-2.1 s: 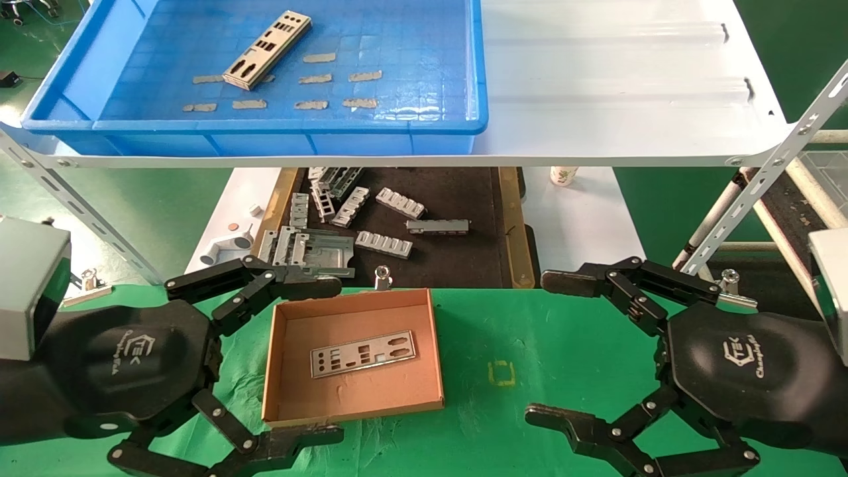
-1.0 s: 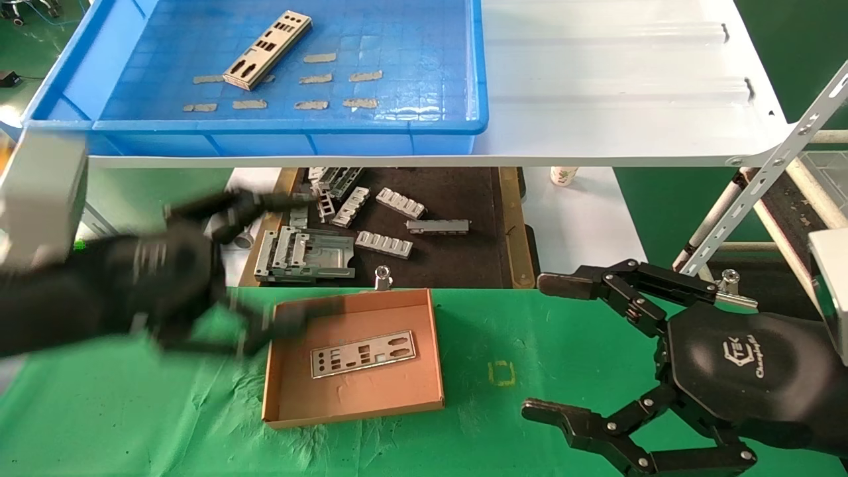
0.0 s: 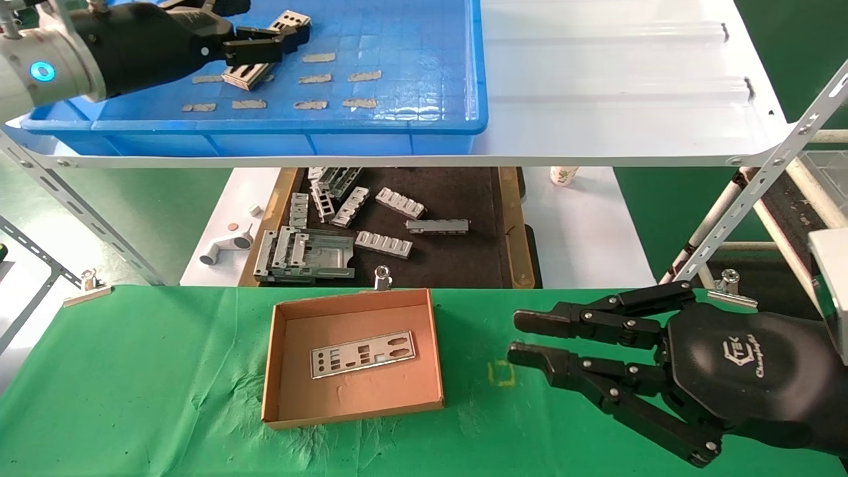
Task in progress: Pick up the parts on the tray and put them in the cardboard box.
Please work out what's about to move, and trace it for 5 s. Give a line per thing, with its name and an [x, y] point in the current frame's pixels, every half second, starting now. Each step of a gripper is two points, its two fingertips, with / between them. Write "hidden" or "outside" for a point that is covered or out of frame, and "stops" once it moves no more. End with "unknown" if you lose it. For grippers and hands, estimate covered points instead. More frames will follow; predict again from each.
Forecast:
left gripper: [250, 4]/[297, 41] [255, 21]/[295, 45] [260, 39]/[293, 48] [259, 45]/[290, 52] [256, 46]/[287, 54] [253, 41]/[282, 51] [250, 38]/[281, 47] [251, 41]/[281, 50] [252, 46]/[286, 54] [251, 44]/[286, 51] [249, 39]/[283, 46]

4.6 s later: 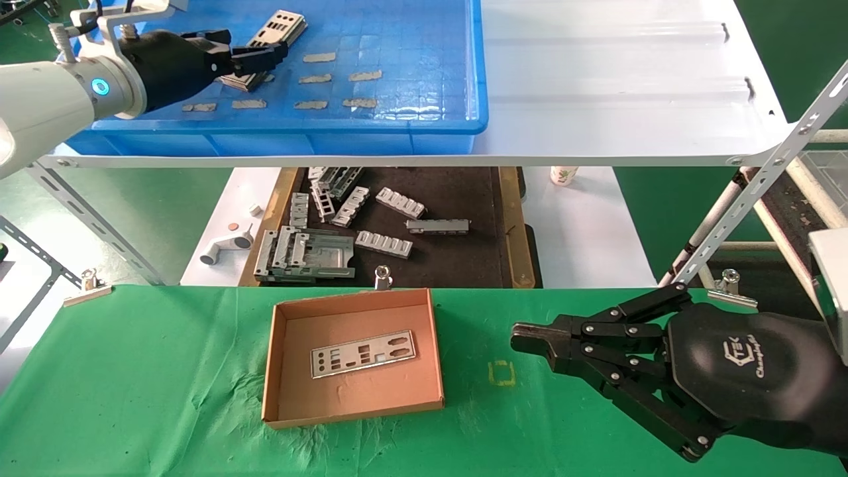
metal I/O shield plate: [262, 48] [260, 44] [257, 40] [257, 27] [260, 3] [295, 108] [330, 214] [366, 319] [364, 333] [362, 346] [361, 348]
left gripper: [250, 44]/[286, 50] [249, 38]/[282, 45] [247, 33]/[278, 40] [248, 21]/[277, 27] [252, 0]/[282, 0] [291, 100]/[312, 112] [330, 200]/[341, 224] [370, 299]/[371, 337] [367, 313]/[370, 347] [365, 326]/[369, 357] [363, 327]/[368, 359]

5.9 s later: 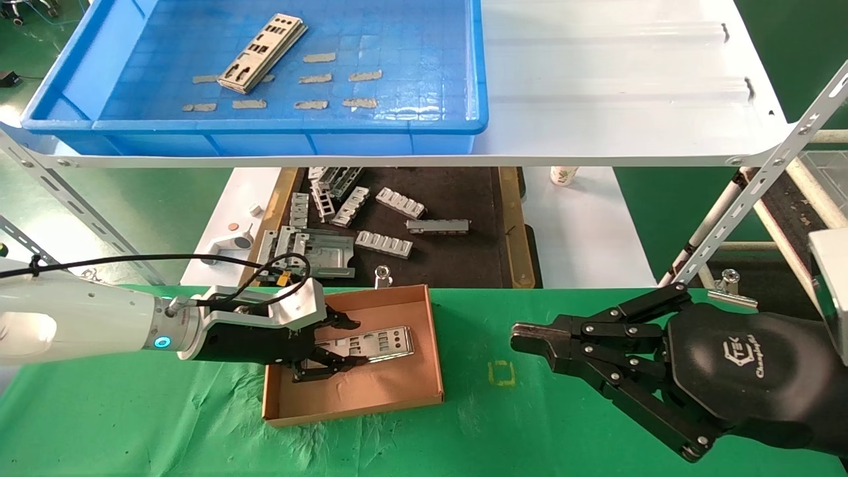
left gripper: [360, 323]/[368, 360] [357, 315]/[368, 366] [357, 301]/[369, 365] [363, 268]/[380, 340] [363, 252]/[383, 325] [356, 244]/[376, 323] [351, 261]/[364, 367] [345, 278]/[351, 411] [341, 291]/[341, 445] [341, 287]/[343, 437] [341, 286]/[343, 435]
right gripper: [513, 331]/[511, 341] [513, 331]/[511, 341] [513, 331]/[511, 341] [513, 330]/[511, 342] [515, 320]/[509, 353] [525, 297]/[511, 384] [531, 291]/[517, 395] [537, 284]/[522, 405] [542, 280]/[526, 413] stops

